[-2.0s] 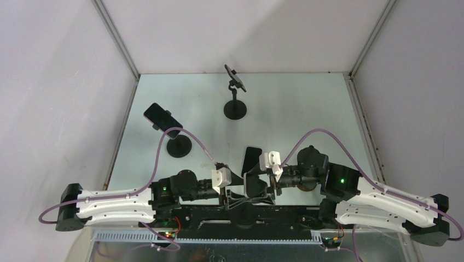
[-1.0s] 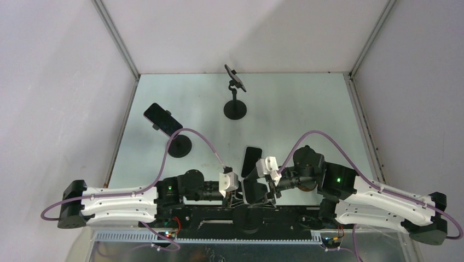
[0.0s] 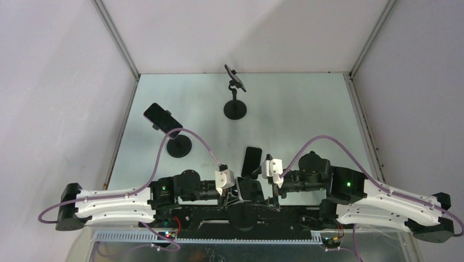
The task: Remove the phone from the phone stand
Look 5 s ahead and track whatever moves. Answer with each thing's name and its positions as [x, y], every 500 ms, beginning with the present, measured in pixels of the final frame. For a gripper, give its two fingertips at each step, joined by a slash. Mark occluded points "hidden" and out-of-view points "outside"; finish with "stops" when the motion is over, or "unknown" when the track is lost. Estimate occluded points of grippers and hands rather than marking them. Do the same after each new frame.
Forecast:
black round-base phone stand: [244, 208] [242, 207] [238, 201] [234, 187] [231, 185] [228, 182] [225, 182] [221, 182] [220, 182] [222, 182] [224, 182]
silver-edged black phone: [250, 190] [239, 185] [231, 176] [230, 160] [226, 157] [214, 157] [214, 158] [216, 159] [220, 159] [227, 163] [233, 167]
robot's left gripper: [248, 190]/[249, 196] [235, 189]/[237, 194] [230, 180]/[233, 184] [229, 162]/[232, 166] [226, 160]/[229, 164] [216, 162]/[219, 166] [212, 166]/[214, 170] [213, 171]/[216, 175] [217, 163]/[221, 167] [222, 162]/[225, 166] [231, 167]/[232, 172]
robot's right gripper: [253, 203]/[252, 174] [254, 207]/[255, 180] [247, 203]/[259, 184] [227, 194]/[242, 179] [226, 188]/[232, 180] [228, 180]/[229, 179] [235, 178]/[236, 177] [241, 180]/[242, 178] [242, 207]/[247, 182] [244, 209]/[250, 183] [248, 206]/[255, 181]

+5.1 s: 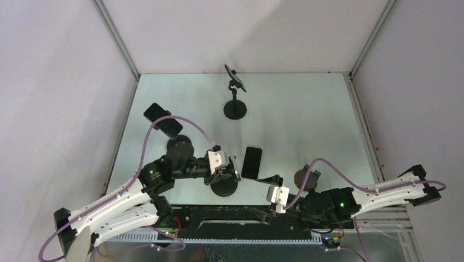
black round-base phone stand: [225, 182] [224, 182] [223, 182] [223, 182] [223, 182] [223, 182] [223, 181] [220, 182] [222, 189] [224, 192] [224, 193]
silver-edged black phone: [235, 168] [233, 168] [227, 165] [227, 164] [227, 164] [227, 164] [227, 163] [224, 165] [225, 173] [227, 175] [227, 176]
robot's left gripper: [231, 168]/[232, 173] [227, 171]/[228, 178] [224, 164]/[228, 181] [221, 162]/[226, 177] [222, 160]/[227, 173] [223, 161]/[227, 171] [225, 163]/[227, 168] [221, 166]/[223, 171] [223, 176]/[224, 181] [225, 179]/[226, 185] [226, 179]/[227, 185]
robot's right gripper: [248, 206]/[255, 181] [250, 207]/[257, 180] [247, 206]/[254, 179] [245, 209]/[251, 183] [244, 210]/[249, 184] [244, 211]/[250, 185] [244, 212]/[249, 185] [243, 199]/[250, 173] [237, 192]/[241, 165] [228, 193]/[232, 166] [223, 192]/[225, 165]

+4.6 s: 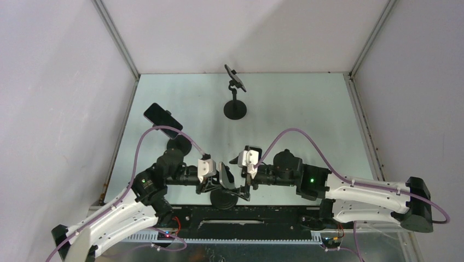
robot's right gripper: [225, 190]/[229, 163] [222, 193]/[224, 166] [223, 190]/[223, 165] [221, 189]/[221, 170] [222, 186]/[220, 166] [220, 182]/[215, 162] [218, 180]/[211, 162] [221, 179]/[214, 162] [221, 177]/[213, 161] [225, 175]/[217, 159] [229, 176]/[220, 161]

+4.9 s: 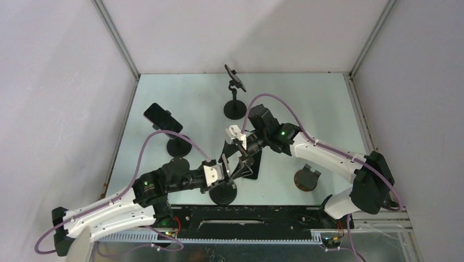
black round-base phone stand: [223, 187] [224, 188] [225, 189] [225, 189] [225, 189] [223, 188] [222, 186] [220, 185] [213, 182] stops
silver-edged black phone: [228, 171] [230, 173] [231, 176] [231, 178] [232, 181] [238, 180] [243, 179] [251, 176] [270, 166] [274, 167] [271, 164]
robot's left gripper: [227, 176]/[228, 181] [228, 179]/[229, 185] [229, 182]/[229, 188] [228, 183]/[229, 189] [228, 184]/[228, 190] [227, 183]/[227, 189] [225, 179]/[226, 185] [221, 173]/[223, 178] [212, 169]/[215, 174] stops
robot's right gripper: [228, 176]/[220, 160] [231, 180]/[221, 164] [231, 184]/[222, 168] [230, 188]/[222, 171] [230, 194]/[222, 176] [229, 201]/[221, 181] [233, 204]/[226, 184] [241, 174]/[247, 155] [266, 152]/[282, 152] [269, 156]/[284, 160] [265, 153]/[278, 156]

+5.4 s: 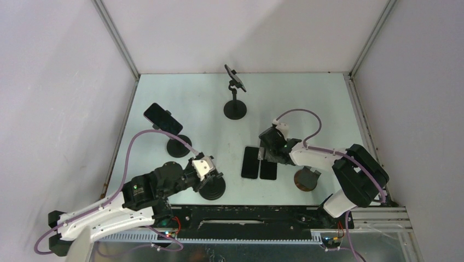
black round-base phone stand: [212, 182] [212, 180] [215, 159] [244, 117] [263, 120] [277, 122] stops
robot's left gripper: [213, 168]/[216, 173] [212, 168]/[215, 172] [214, 147]/[218, 151] [245, 99]/[248, 103] [283, 95]/[285, 100] [282, 102]/[287, 110] [272, 77]/[283, 96] [213, 76]/[229, 94] [214, 94]/[223, 113] [224, 83]/[232, 96] [224, 73]/[232, 85]
robot's right gripper: [262, 155]/[278, 157] [266, 162]/[284, 163] [254, 162]/[273, 157] [254, 189]/[273, 180] [254, 204]/[273, 195] [254, 204]/[273, 195] [254, 205]/[273, 196] [250, 204]/[266, 196] stops

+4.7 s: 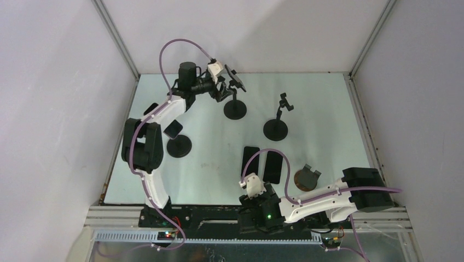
black round-base phone stand: [235, 100] [235, 100] [234, 99] [237, 104] [240, 111] [223, 144] [217, 174] [219, 183] [222, 187] [225, 191] [225, 192]
dark grey phone: [236, 78] [236, 78] [236, 77] [236, 80] [237, 86] [223, 120] [218, 154] [220, 166] [223, 171] [226, 177] [227, 178]
robot's left gripper: [225, 79]/[233, 91] [225, 72]/[233, 84] [230, 76]/[236, 83] [235, 79]/[237, 82] [240, 90]/[242, 93] [220, 123]/[223, 126] [217, 159]/[219, 163] [225, 178]/[226, 183] stops
robot's right gripper: [253, 203]/[268, 194] [253, 203]/[268, 194] [253, 202]/[268, 194] [253, 203]/[268, 194] [250, 204]/[267, 193] [244, 211]/[257, 195] [243, 206]/[252, 187] [237, 206]/[241, 184] [236, 188]/[239, 164] [231, 193]/[230, 167] [225, 188]/[226, 161]

